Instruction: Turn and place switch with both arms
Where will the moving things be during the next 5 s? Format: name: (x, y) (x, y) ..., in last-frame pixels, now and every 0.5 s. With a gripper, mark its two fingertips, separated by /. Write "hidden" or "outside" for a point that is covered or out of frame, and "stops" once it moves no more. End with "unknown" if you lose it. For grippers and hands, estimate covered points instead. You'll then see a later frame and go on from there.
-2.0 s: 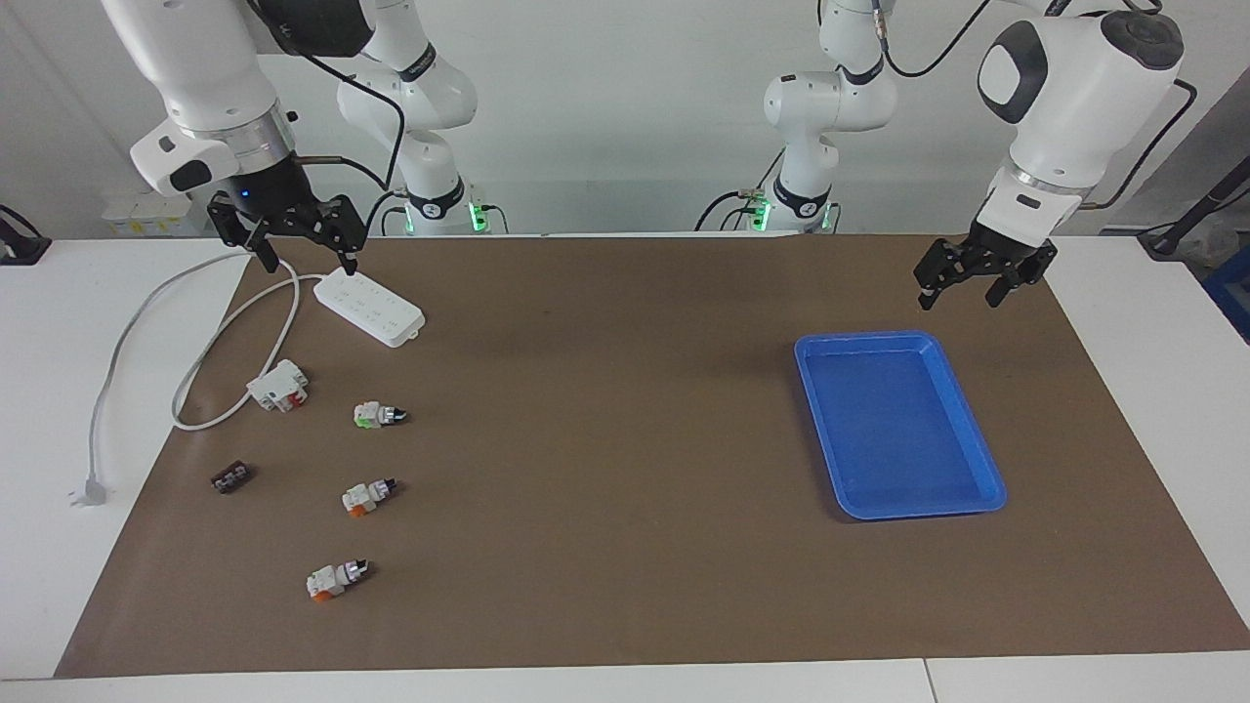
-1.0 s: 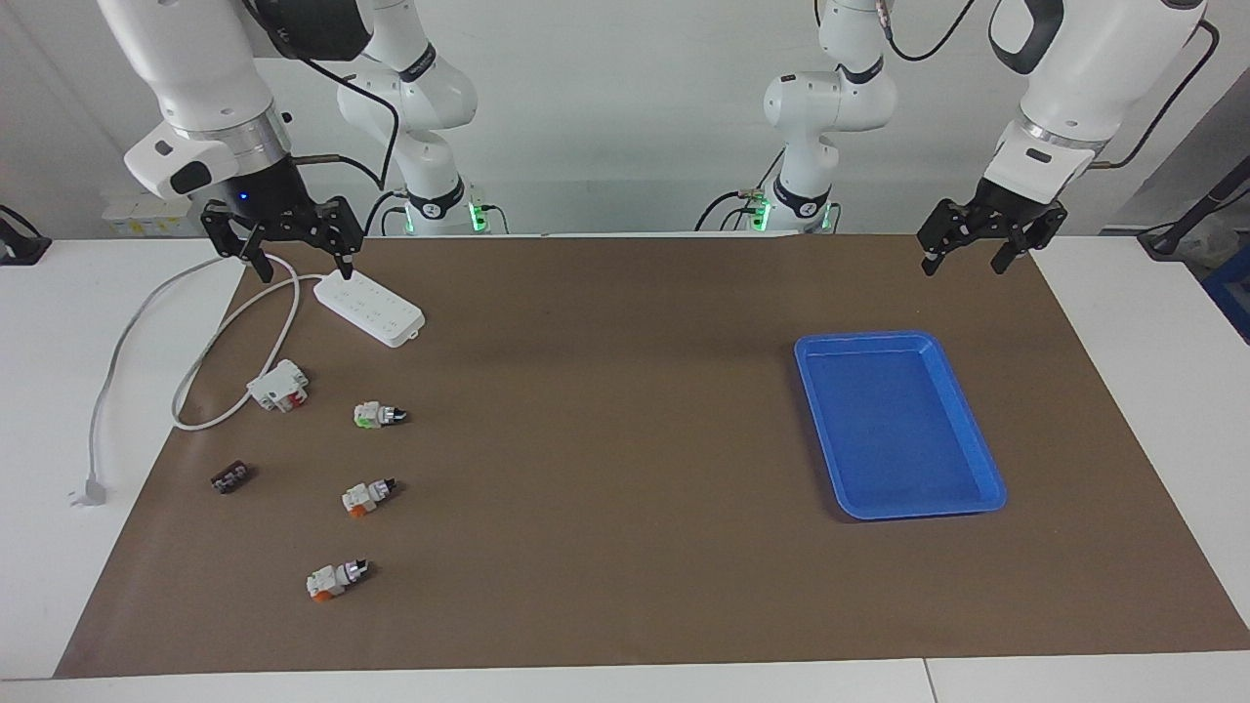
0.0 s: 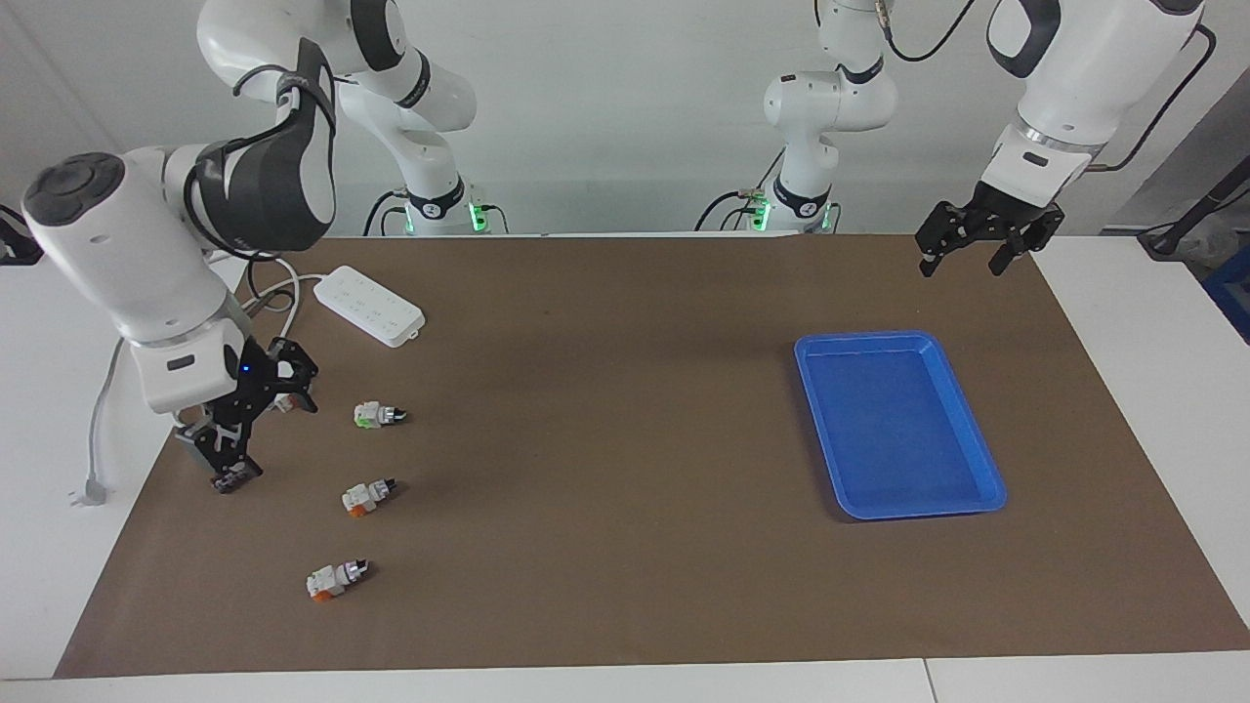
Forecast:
white and orange rotary switch: (338, 578) (338, 578) (338, 578) (338, 578) (338, 578) (338, 578) (337, 577) (332, 562) (332, 555) (357, 516) (474, 427)
robot's left gripper: (929, 272)/(993, 270) (935, 278)/(1000, 276) (933, 279)/(999, 277) (929, 281)/(994, 279) (923, 283)/(986, 282) (919, 286)/(981, 284) (914, 286)/(976, 285) (911, 286)/(972, 285) (900, 285)/(960, 285) (855, 281)/(906, 290) (773, 287)/(812, 305)
robot's right gripper: (256, 470)/(307, 413) (294, 532)/(316, 469) (314, 574)/(317, 515) (309, 594)/(302, 540) (321, 597)/(310, 545) (318, 598)/(307, 548) (327, 596)/(317, 550) (328, 584)/(324, 554) (326, 576)/(325, 557) (349, 527)/(351, 507) (468, 450)/(468, 430)

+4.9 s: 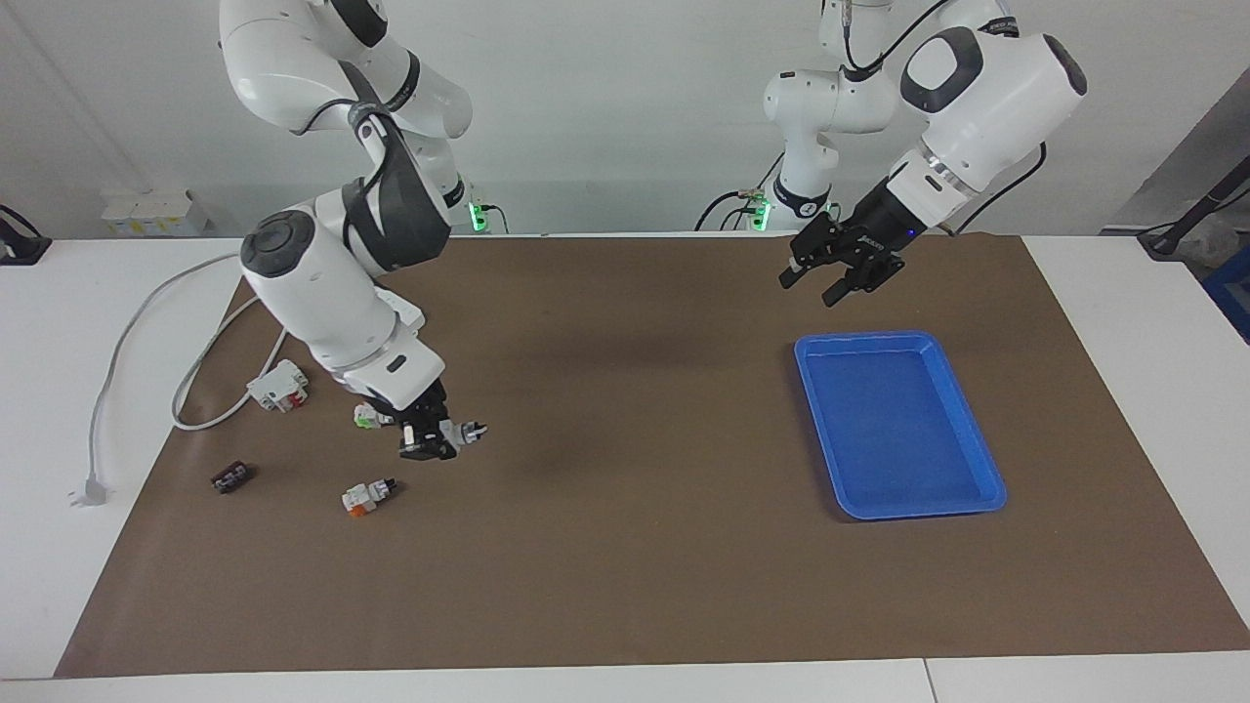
white and orange rotary switch: (455, 435) (558, 388) (612, 351) (642, 315) (647, 309) (640, 302) (636, 301) stops
robot's left gripper: (789, 284)/(829, 301) (722, 313)/(757, 334) (697, 317)/(723, 343) (678, 302)/(696, 328) (728, 289)/(740, 314) (684, 282)/(695, 306) (682, 276)/(693, 300) (656, 278)/(668, 302) (647, 280)/(659, 302) stops
robot's right gripper: (444, 459)/(446, 439) (559, 411)/(557, 393) (618, 365)/(615, 348) (643, 334)/(640, 317) (635, 333)/(633, 316) (636, 326)/(634, 309) (631, 323)/(629, 306) stops

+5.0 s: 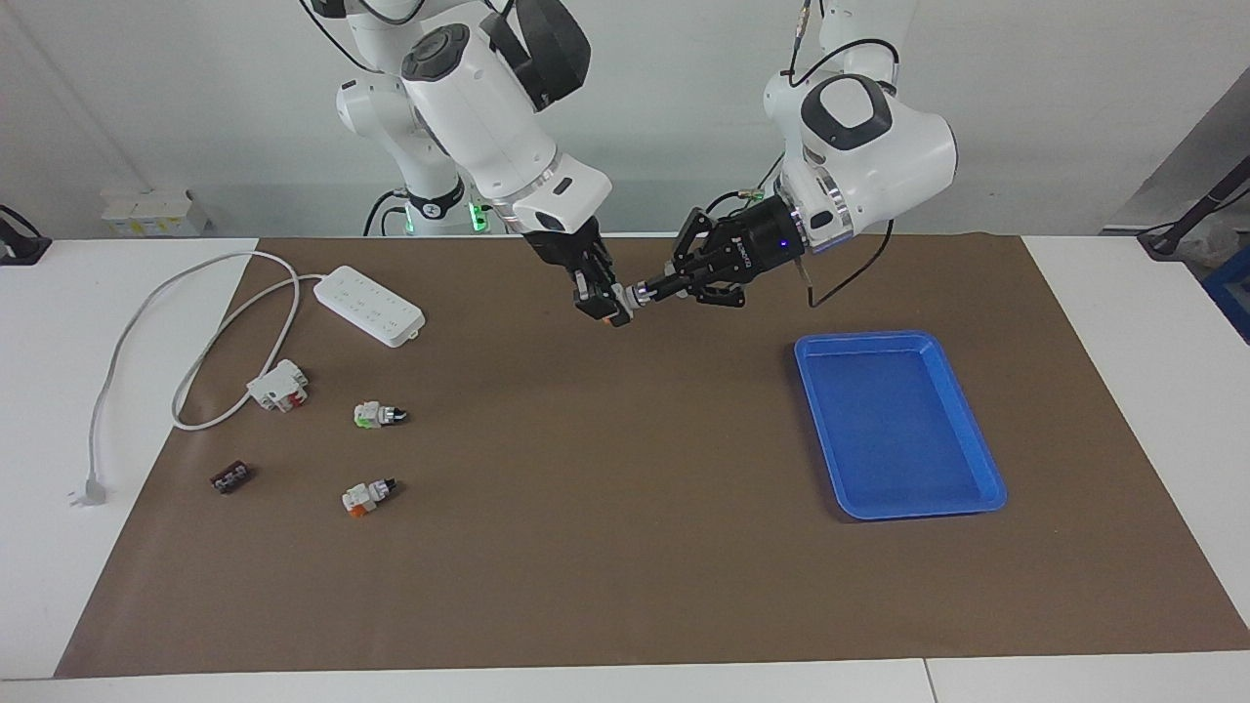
white and orange rotary switch: (627, 299) (624, 299) (621, 299) (621, 299) (618, 300) (613, 302) (613, 303) (624, 305) (645, 325) (691, 342) (798, 358)
robot's left gripper: (651, 288)/(655, 295) (649, 289)/(653, 294) (648, 291)/(651, 294) (648, 293)/(649, 293) (645, 295)/(645, 293) (642, 297)/(641, 294) (642, 297)/(641, 294) (645, 295)/(644, 293) (657, 309)/(658, 307) (706, 331)/(710, 330) (811, 347)/(817, 347)
robot's right gripper: (622, 323)/(621, 305) (620, 322)/(619, 305) (618, 321)/(616, 304) (616, 321)/(615, 304) (612, 323)/(612, 306) (609, 325)/(608, 308) (609, 325)/(608, 308) (615, 326)/(612, 279) (611, 327)/(609, 279) (580, 332)/(582, 285) (504, 341)/(526, 290)

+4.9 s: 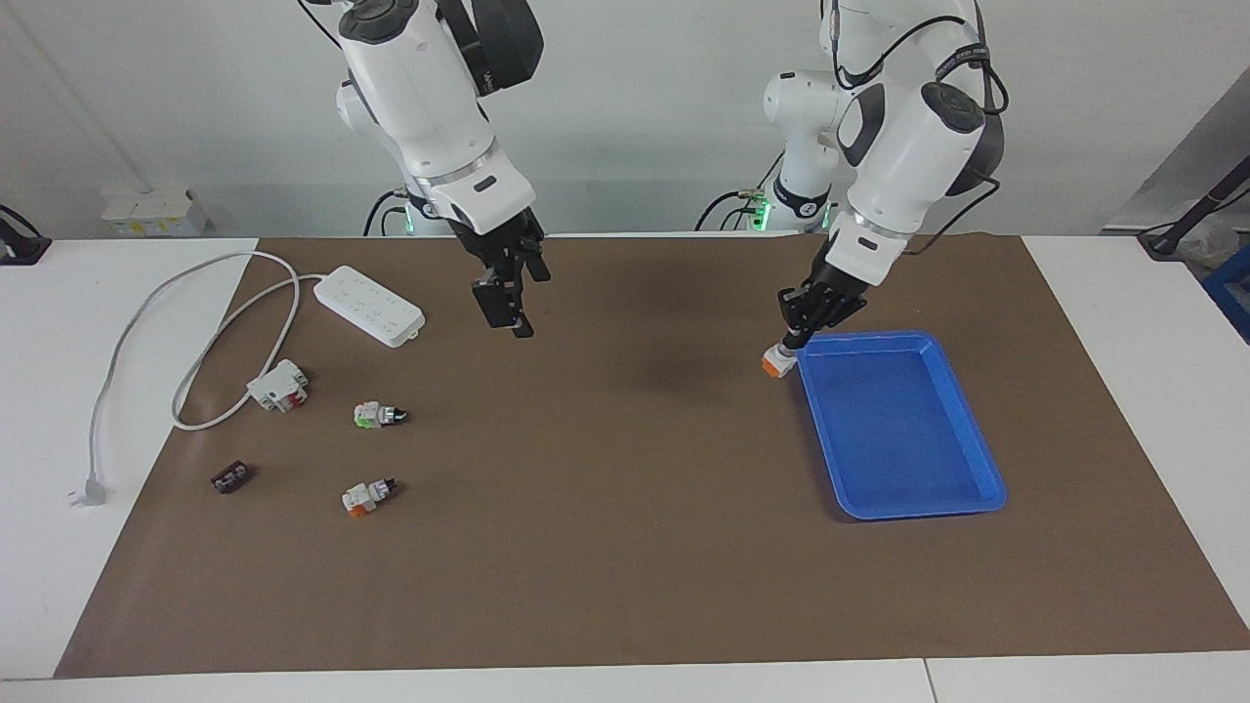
white and orange rotary switch: (781, 357) (872, 361) (892, 371) (907, 377) stops
robot's left gripper: (794, 346)/(800, 346) (878, 352)/(884, 352) (904, 362)/(910, 362) (923, 358)/(934, 359) (943, 321)/(958, 323) (948, 276)/(965, 278) (950, 278)/(967, 279) (954, 279)/(972, 279) (937, 274)/(1000, 276) (942, 282)/(1012, 284) (944, 287)/(1014, 289)
robot's right gripper: (522, 335)/(539, 284) (414, 345)/(466, 299) (335, 304)/(410, 285) (303, 272)/(374, 273) (307, 267)/(378, 270) stops

